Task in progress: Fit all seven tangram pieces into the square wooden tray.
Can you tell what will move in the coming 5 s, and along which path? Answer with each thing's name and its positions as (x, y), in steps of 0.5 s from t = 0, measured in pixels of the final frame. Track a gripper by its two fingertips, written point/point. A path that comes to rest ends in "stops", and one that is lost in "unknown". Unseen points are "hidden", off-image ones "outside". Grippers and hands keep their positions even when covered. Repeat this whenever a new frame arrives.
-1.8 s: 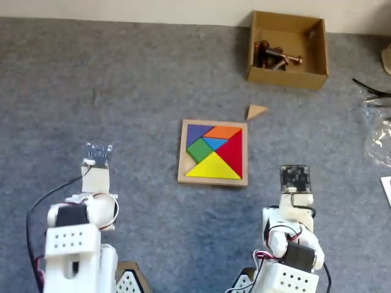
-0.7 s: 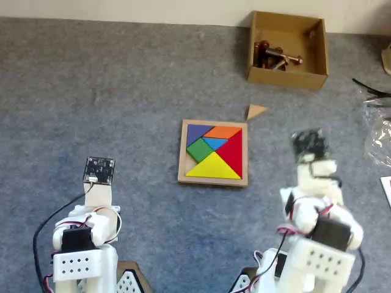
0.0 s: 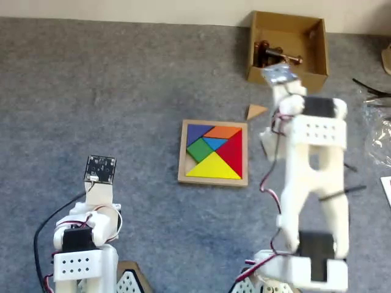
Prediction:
left gripper: (106, 215)/(114, 215) (103, 202)/(111, 203) (103, 203)/(111, 204) (106, 204)/(114, 206) (108, 210)/(116, 211) stops
right gripper: (271, 155)/(278, 153) (250, 138)/(257, 135) (260, 120)/(267, 118) (258, 115)/(267, 112) (252, 111)/(269, 110) (250, 108)/(268, 112) (248, 107)/(268, 115) (248, 106)/(266, 117) (247, 112)/(266, 120) (248, 123)/(266, 124) (260, 125)/(275, 127)

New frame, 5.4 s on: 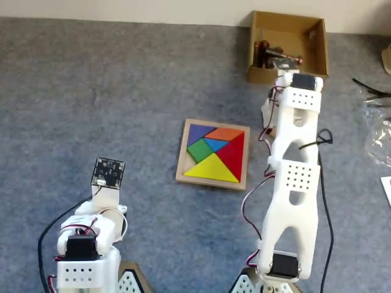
small tan wooden triangle: (275, 131) (282, 134) (282, 136) (243, 146) (224, 151) (216, 153) (206, 156) (199, 156) hidden hidden hidden
right gripper: (269, 127)/(283, 129) (276, 131)/(290, 133) (275, 131)/(289, 133) (235, 143)/(249, 141) (216, 148)/(229, 142) (210, 152)/(220, 143) (201, 156)/(208, 145) (194, 157)/(200, 146) (189, 165)/(195, 152) stops

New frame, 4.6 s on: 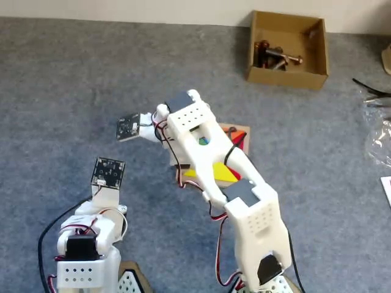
right gripper: (188, 167)/(194, 154) (188, 167)/(194, 153) (184, 167)/(198, 154) (195, 160)/(205, 154) (201, 162)/(208, 158) (200, 164)/(206, 161) (196, 161)/(202, 157) (197, 158)/(204, 154) (194, 150)/(200, 146) (182, 153)/(189, 149) (176, 161)/(182, 157)

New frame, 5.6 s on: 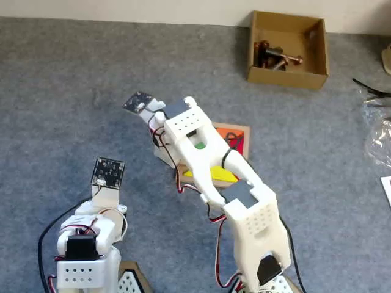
right gripper: (173, 168)/(180, 162) (174, 169)/(180, 164) (177, 174)/(183, 170) (180, 177)/(186, 173) (176, 169)/(182, 164) (179, 159)/(185, 154) (189, 155)/(196, 150) (188, 155)/(194, 151) (180, 158)/(186, 154) (179, 159)/(185, 155) (182, 161)/(188, 157)

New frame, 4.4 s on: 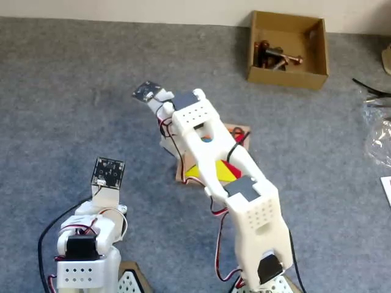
right gripper: (178, 159)/(184, 154) (181, 160)/(188, 156) (185, 165)/(191, 161) (186, 157)/(192, 153) (189, 146)/(195, 142) (223, 144)/(230, 140) (241, 172)/(249, 167) (247, 186)/(255, 180) (259, 206)/(268, 201) (272, 207)/(281, 205) (265, 206)/(274, 203)

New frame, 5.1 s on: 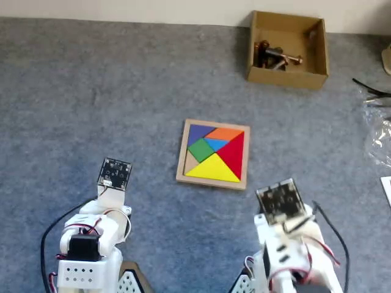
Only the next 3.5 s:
right gripper: (265, 206)/(273, 203) (256, 203)/(263, 200) (253, 203)/(260, 201) (252, 209)/(260, 207) stops

